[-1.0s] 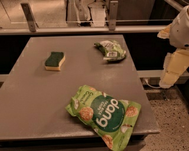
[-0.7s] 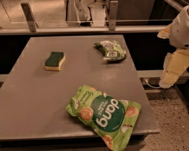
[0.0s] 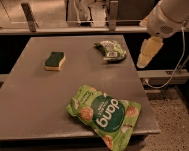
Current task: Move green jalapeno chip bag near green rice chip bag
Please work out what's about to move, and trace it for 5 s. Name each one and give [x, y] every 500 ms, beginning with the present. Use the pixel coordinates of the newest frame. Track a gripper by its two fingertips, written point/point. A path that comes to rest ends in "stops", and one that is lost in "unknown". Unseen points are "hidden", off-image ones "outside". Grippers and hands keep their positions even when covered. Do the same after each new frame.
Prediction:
green jalapeno chip bag: [111, 51] [111, 51] [111, 51] [111, 51] [111, 51] [111, 50] [111, 50] [109, 48] [103, 45] [107, 47] [112, 53]
robot gripper with yellow fingers: [140, 66]/[141, 24] [129, 65]/[130, 30] [118, 63]/[120, 36] [110, 62]/[112, 41] [110, 63]/[112, 42] [110, 61]/[111, 47] [110, 60]/[111, 52] [109, 58]/[109, 52] [105, 55]/[105, 49] [108, 58]/[108, 52] [112, 64]/[113, 58]

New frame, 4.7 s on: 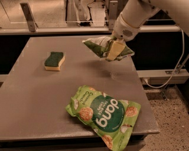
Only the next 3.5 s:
green jalapeno chip bag: [108, 48] [113, 55] [116, 61] [115, 65] [110, 70] [108, 71] [107, 70] [107, 69]
robot gripper with yellow fingers: [109, 60]/[110, 53] [114, 67]/[114, 60] [117, 73]/[117, 65] [118, 79]/[117, 70] [115, 84]/[113, 75] [114, 85]/[112, 76] [113, 84]/[111, 70] [113, 83]/[110, 63]

